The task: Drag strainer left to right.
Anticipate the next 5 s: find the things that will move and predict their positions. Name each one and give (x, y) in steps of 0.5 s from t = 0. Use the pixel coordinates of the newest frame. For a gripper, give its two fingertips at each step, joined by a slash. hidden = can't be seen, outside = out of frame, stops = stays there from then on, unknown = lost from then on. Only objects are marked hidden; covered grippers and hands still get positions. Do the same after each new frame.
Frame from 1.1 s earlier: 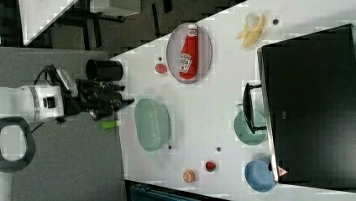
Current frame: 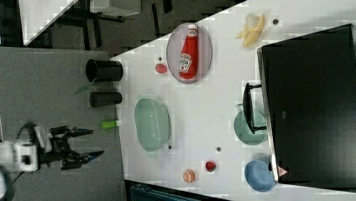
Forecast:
green oval strainer: (152, 124) (152, 124) (152, 124) (152, 124) (152, 124) (154, 124) (159, 124) (164, 124) (173, 122) (182, 120) (192, 117)
robot gripper: (93, 131)/(104, 152) (112, 127)/(119, 147) (133, 123)/(136, 141) (145, 119)/(147, 138) (152, 115)/(155, 136) (158, 113)/(161, 135) (164, 112)/(166, 134) (169, 110)/(171, 134) (179, 107)/(181, 132) (189, 104)/(192, 129) (199, 101)/(202, 126)

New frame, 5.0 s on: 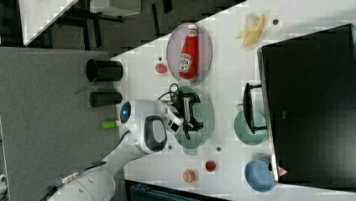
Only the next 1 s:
green oval strainer: (192, 117) (202, 117) (211, 116)
robot gripper: (200, 100)/(203, 126) (213, 100)/(215, 127) (225, 99)/(226, 128)

